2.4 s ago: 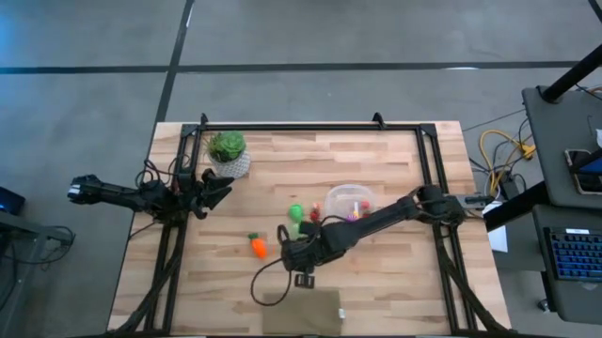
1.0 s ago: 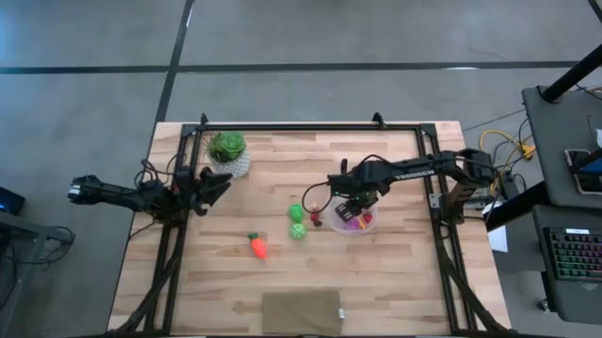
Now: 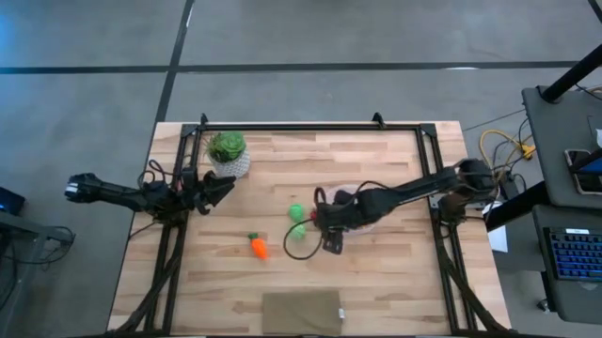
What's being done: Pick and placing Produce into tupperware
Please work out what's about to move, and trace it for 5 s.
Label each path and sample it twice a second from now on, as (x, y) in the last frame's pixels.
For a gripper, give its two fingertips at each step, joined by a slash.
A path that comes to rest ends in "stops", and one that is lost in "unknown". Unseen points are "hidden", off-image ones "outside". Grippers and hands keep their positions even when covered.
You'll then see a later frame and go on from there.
robot's right gripper: (324, 232)/(328, 219) (313, 236)/(315, 228) (315, 234)/(317, 225) (317, 232)/(320, 223) (317, 227)/(320, 218) (317, 225)/(319, 221) (317, 227)/(318, 223) (332, 206)/(335, 202) (360, 208)/(363, 204) (343, 204)/(350, 193) (324, 214)/(322, 201)

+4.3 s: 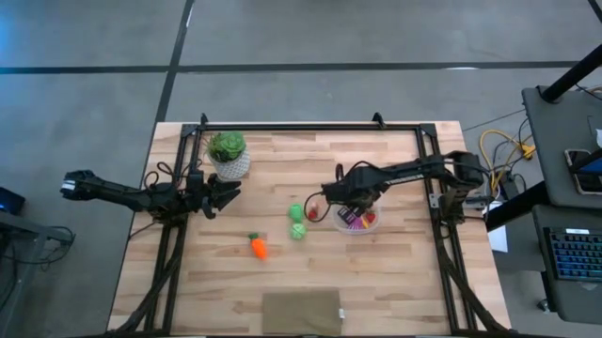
robot's right gripper: (361, 207)/(367, 201) (331, 211)/(331, 197) (317, 222)/(313, 210) (313, 224)/(308, 212) (316, 222)/(311, 211) (315, 215)/(310, 205) (314, 218)/(311, 212) (311, 217)/(309, 212) (312, 220)/(309, 208) stops

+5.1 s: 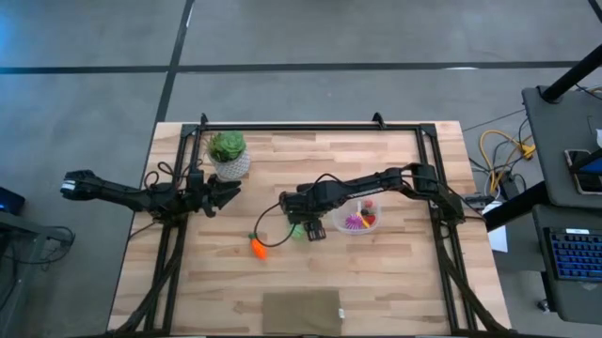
clear plastic tupperware: (356, 208) (356, 208) (356, 208) (362, 209) (372, 210) stops
dark toy berry: (365, 212) (365, 212) (365, 212) (374, 213) (388, 213) stops
small yellow toy banana: (363, 220) (363, 220) (363, 220) (368, 221) (376, 223) stops
red toy strawberry: (371, 219) (371, 219) (371, 219) (376, 221) (385, 223) stops
small pink toy peach: (368, 204) (368, 204) (368, 204) (375, 205) (385, 207) stops
robot's right gripper: (307, 223)/(305, 213) (308, 221)/(306, 215) (309, 212)/(309, 205) (341, 208)/(344, 201) (362, 202)/(367, 197) (371, 206)/(380, 198) (331, 201)/(338, 190) (316, 208)/(320, 197) (314, 207)/(316, 197) stops

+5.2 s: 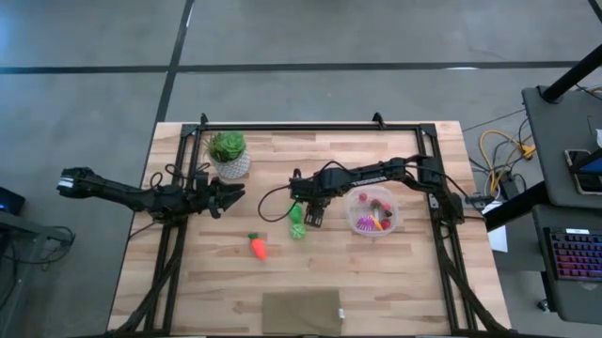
robot's right gripper: (313, 208)/(315, 201) (316, 204)/(318, 201) (356, 197)/(359, 194) (367, 205)/(372, 201) (327, 208)/(334, 199) (301, 213)/(309, 202) (293, 217)/(301, 202) (291, 216)/(300, 202) (292, 216)/(300, 202) (297, 218)/(302, 202) (289, 220)/(299, 207)

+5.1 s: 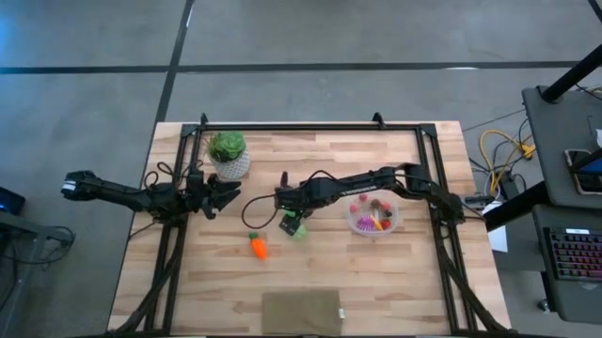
green toy pear: (295, 213) (295, 213) hidden hidden (364, 207) (365, 208) (365, 208) (365, 208) hidden (365, 208) (365, 208)
robot's right gripper: (289, 220)/(299, 207) (290, 220)/(299, 209) (291, 215)/(298, 205) (342, 200)/(352, 190) (357, 208)/(369, 202) (353, 205)/(368, 197) (319, 218)/(332, 205) (300, 236)/(309, 219) (294, 241)/(304, 224) (295, 237)/(305, 222) (293, 234)/(305, 221)

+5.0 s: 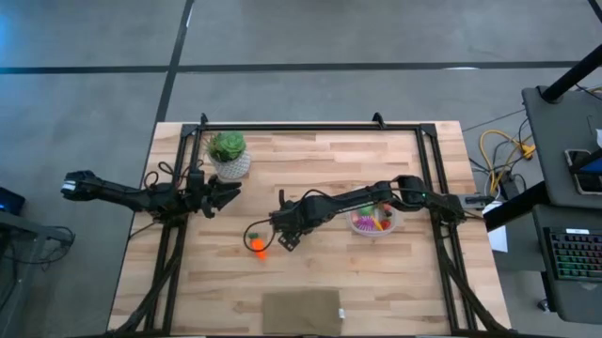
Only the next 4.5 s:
light green toy cabbage: hidden (300, 231) hidden hidden hidden hidden hidden hidden hidden (377, 212)
robot's right gripper: (293, 234)/(305, 221) (289, 231)/(301, 217) (297, 236)/(309, 223) (299, 236)/(309, 225) (307, 227)/(316, 216) (352, 209)/(362, 198) (369, 216)/(383, 210) (369, 216)/(385, 209) (315, 225)/(328, 216) (281, 239)/(292, 226)

